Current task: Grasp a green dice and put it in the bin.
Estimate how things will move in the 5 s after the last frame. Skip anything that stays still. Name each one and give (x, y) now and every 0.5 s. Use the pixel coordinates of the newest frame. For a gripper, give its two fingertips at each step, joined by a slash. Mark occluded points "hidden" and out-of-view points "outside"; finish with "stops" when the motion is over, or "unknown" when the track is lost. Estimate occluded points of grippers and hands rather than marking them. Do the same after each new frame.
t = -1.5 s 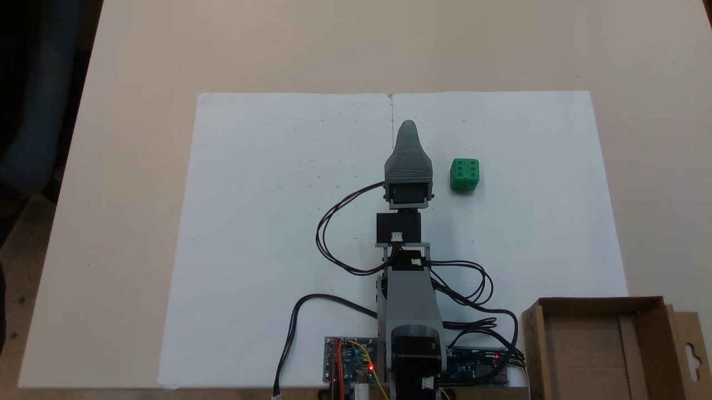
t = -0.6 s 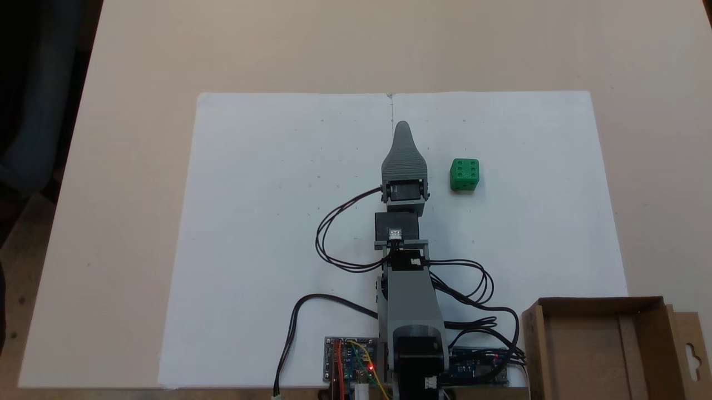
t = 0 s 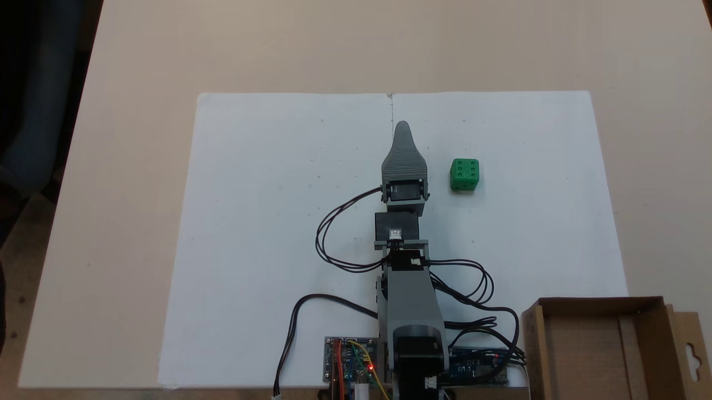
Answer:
gripper: (408, 132)/(401, 129) (406, 132)/(399, 129) (407, 114)/(401, 126) (420, 69)/(413, 99) (422, 76)/(415, 117) (486, 74)/(473, 119) (552, 89)/(524, 128) (567, 118)/(525, 141) (540, 106)/(501, 129) (532, 102)/(495, 125) (526, 104)/(492, 126)

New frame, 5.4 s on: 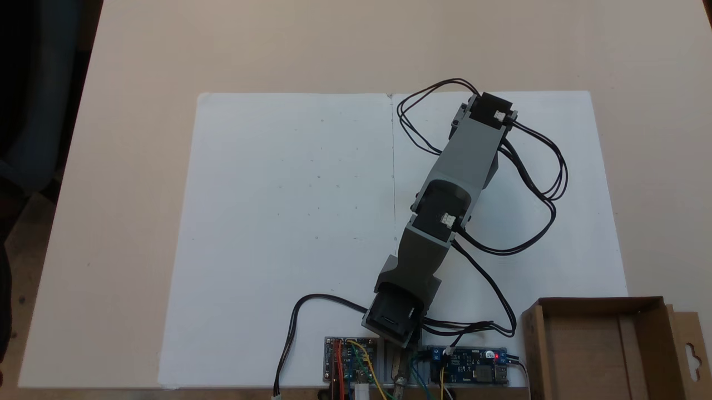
gripper: (512, 101)/(481, 126) (510, 101)/(481, 128) (507, 111)/(479, 137) (507, 110)/(479, 136) (507, 110)/(480, 135) (497, 119)/(481, 134) (531, 91)/(515, 104) outside/(689, 152) outside outside outside

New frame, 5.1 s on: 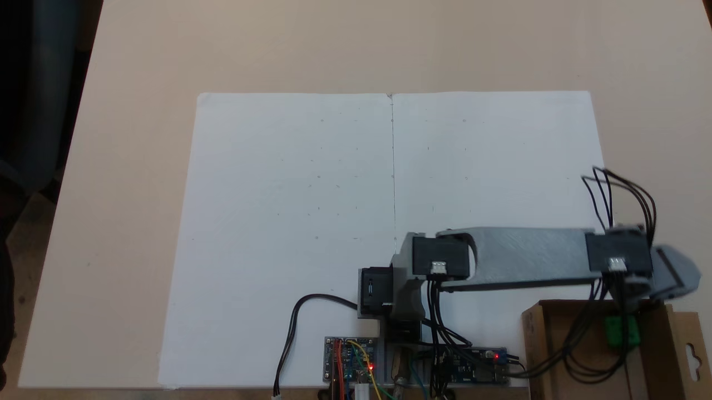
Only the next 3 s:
gripper: outside (687, 25)/(649, 65) (457, 24)/(447, 62) (416, 75)/(411, 103) (402, 121)/(398, 142) (405, 123)/(400, 136) (408, 124)/(403, 130)

